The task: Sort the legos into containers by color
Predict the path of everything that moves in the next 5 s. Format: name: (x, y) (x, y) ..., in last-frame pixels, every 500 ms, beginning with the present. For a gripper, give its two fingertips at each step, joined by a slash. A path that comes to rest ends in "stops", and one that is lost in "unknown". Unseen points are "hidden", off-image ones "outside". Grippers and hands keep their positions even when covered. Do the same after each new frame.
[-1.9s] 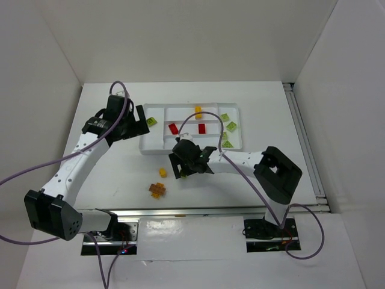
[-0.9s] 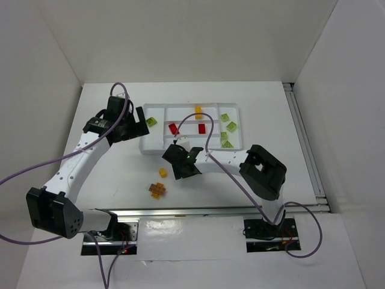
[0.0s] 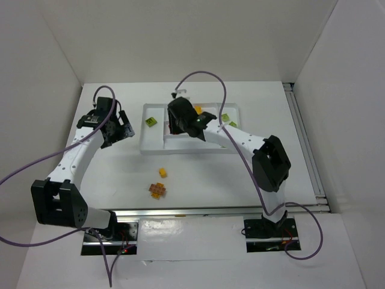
small yellow lego brick: (162, 173) (162, 173) (162, 173) (162, 173) hidden hidden hidden (182, 114) stops
robot's left gripper: (111, 143)/(130, 135) (103, 149)/(121, 139) (104, 152)/(122, 142) (104, 152)/(122, 142) (105, 152)/(122, 141) (111, 150)/(128, 141) (120, 150)/(138, 143) (119, 153)/(137, 146) (109, 142)/(126, 133) (111, 143)/(128, 134) (111, 144)/(129, 136)
robot's right gripper: (171, 129)/(178, 127) (148, 123)/(158, 121) (163, 136)/(176, 132) (156, 177)/(170, 167) (163, 172)/(166, 169) (182, 120)/(186, 119) (182, 112)/(190, 111) (188, 122)/(196, 120) (155, 186)/(165, 173) (153, 187)/(160, 176) (155, 192)/(162, 181)

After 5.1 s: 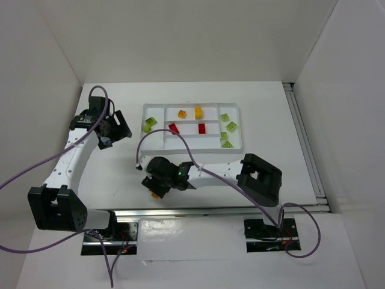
brown lego plate: (157, 190) (157, 190) (162, 182) (186, 154) (191, 144) (190, 143) (190, 142) (191, 145) (191, 146) (191, 147) (196, 145)
long yellow lego brick: (158, 191) (156, 190) (162, 182) (183, 155) (188, 146) (187, 144) (187, 142) hidden hidden (188, 148) (187, 146)
robot's left gripper: (111, 144)/(129, 136) (112, 145)/(129, 136) (117, 143)/(133, 136) (151, 134)/(164, 135) (180, 151)/(192, 162) (181, 146)/(192, 155) (187, 151)/(187, 151) (177, 141)/(193, 153) (181, 142)/(191, 152) (182, 146)/(188, 151) (181, 144)/(187, 149)
robot's right gripper: (155, 192)/(161, 182) (154, 192)/(158, 185) (157, 181)/(161, 176) (186, 147)/(190, 147) (191, 142)/(192, 142) (190, 141)/(191, 142) (190, 140)/(191, 141) (190, 142)/(191, 142) (190, 143)/(191, 144) (190, 145)/(191, 146) (196, 144)/(197, 145)

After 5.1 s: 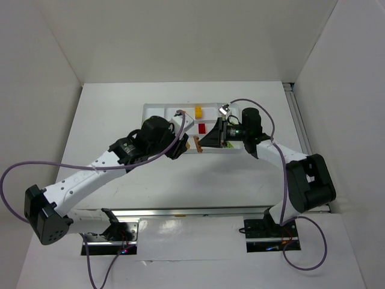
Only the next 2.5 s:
brown lego plate: (198, 144) (178, 139) (168, 143) stops
long yellow lego brick: (186, 145) hidden hidden hidden (189, 114) (189, 114)
robot's left gripper: (180, 142)/(186, 147) (157, 134)/(164, 137) (150, 131)/(158, 132) (177, 113)/(184, 113) (182, 114)/(196, 112) (174, 105)/(192, 104)
robot's right gripper: (199, 143)/(200, 144) (191, 131)/(193, 131) (199, 135)/(200, 134) (216, 123)/(228, 124) (223, 126)/(235, 128) (227, 130)/(246, 136)

